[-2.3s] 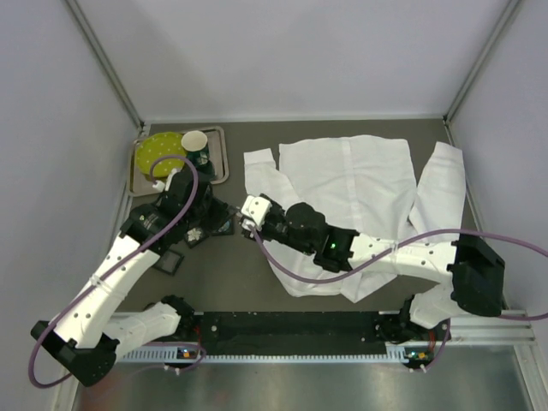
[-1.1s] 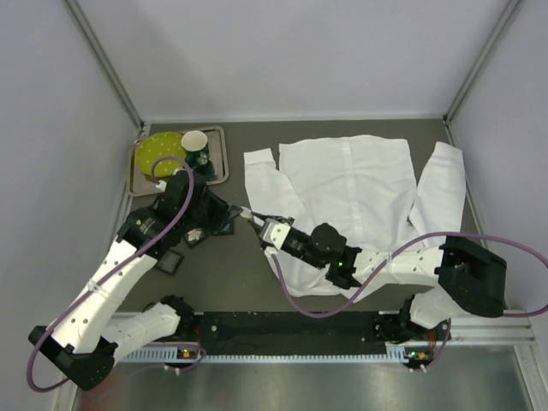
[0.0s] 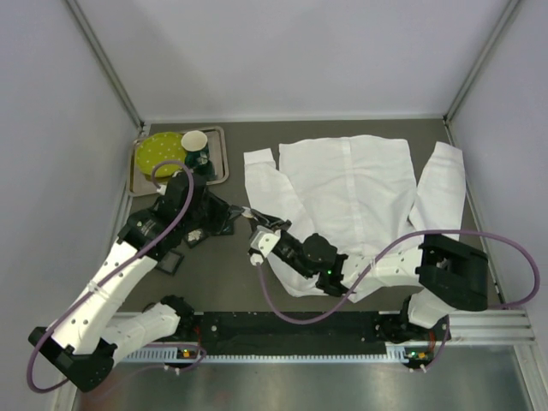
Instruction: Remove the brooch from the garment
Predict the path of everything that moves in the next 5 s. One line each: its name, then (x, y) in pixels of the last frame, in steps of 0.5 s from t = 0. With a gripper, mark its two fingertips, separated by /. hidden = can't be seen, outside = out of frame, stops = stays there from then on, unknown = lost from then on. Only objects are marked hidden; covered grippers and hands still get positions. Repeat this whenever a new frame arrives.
round gold brooch: (247, 212) (256, 212) (266, 213) (282, 232) (285, 255) (283, 256) (281, 255) (281, 252) (267, 237) (237, 207) hidden
robot's left gripper: (242, 210)/(242, 210) (244, 208)/(244, 206) (232, 188)/(252, 180) (264, 211)/(276, 219) (277, 241)/(281, 249) (281, 248)/(283, 252) (281, 250)/(283, 254) (281, 252)/(282, 252) (277, 237)/(277, 237) (224, 208)/(224, 208) (176, 233)/(176, 233)
robot's right gripper: (249, 214)/(251, 211) (252, 210)/(252, 210) (269, 216)/(270, 216) (285, 242)/(285, 242) (289, 260)/(289, 260) (286, 260)/(286, 260) (285, 257)/(285, 257) (285, 258)/(285, 258) (290, 243)/(293, 233) (309, 220)/(322, 212) (302, 228)/(313, 219)

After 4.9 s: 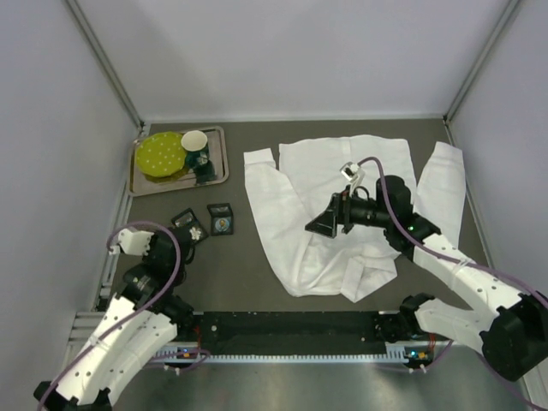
robot's left gripper: (177, 231)/(177, 231) (167, 259)/(167, 259) (162, 259)/(162, 259) (164, 264)/(164, 264) (164, 260)/(164, 260) (165, 262)/(165, 262) (165, 260)/(165, 260) (165, 261)/(165, 261) (165, 260)/(165, 260) (165, 262)/(165, 262) (164, 256)/(164, 256)
robot's right gripper: (306, 227)/(316, 219) (289, 235)/(298, 225) (293, 238)/(303, 227) (294, 241)/(306, 226) (295, 239)/(307, 225) stops

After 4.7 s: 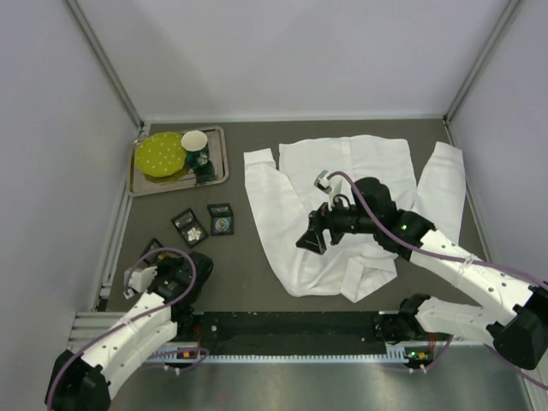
robot's left gripper: (165, 260)/(165, 260) (164, 260)/(164, 260) (164, 260)/(164, 260) (163, 261)/(163, 261) (163, 263)/(164, 261) (166, 261)/(166, 254) (167, 264)/(168, 252) (168, 266)/(168, 248) stops

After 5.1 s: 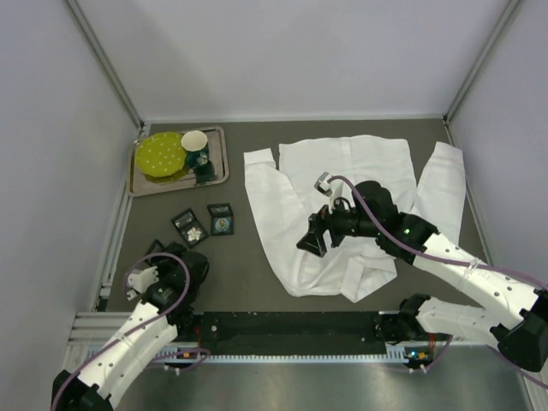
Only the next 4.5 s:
robot's left gripper: (173, 263)/(172, 245) (174, 263)/(173, 245) (178, 262)/(176, 245) (182, 263)/(180, 245) (182, 265)/(179, 244) (175, 270)/(173, 247) (171, 250)/(167, 227) (179, 189)/(195, 167) (243, 157)/(267, 155) (255, 161)/(276, 165)
robot's right gripper: (297, 244)/(312, 227) (297, 244)/(312, 226) (297, 244)/(312, 226) (297, 244)/(312, 226) (297, 244)/(312, 226) (297, 245)/(312, 226) (298, 243)/(313, 225) (318, 223)/(339, 210) (361, 215)/(392, 213) (384, 207)/(419, 210)

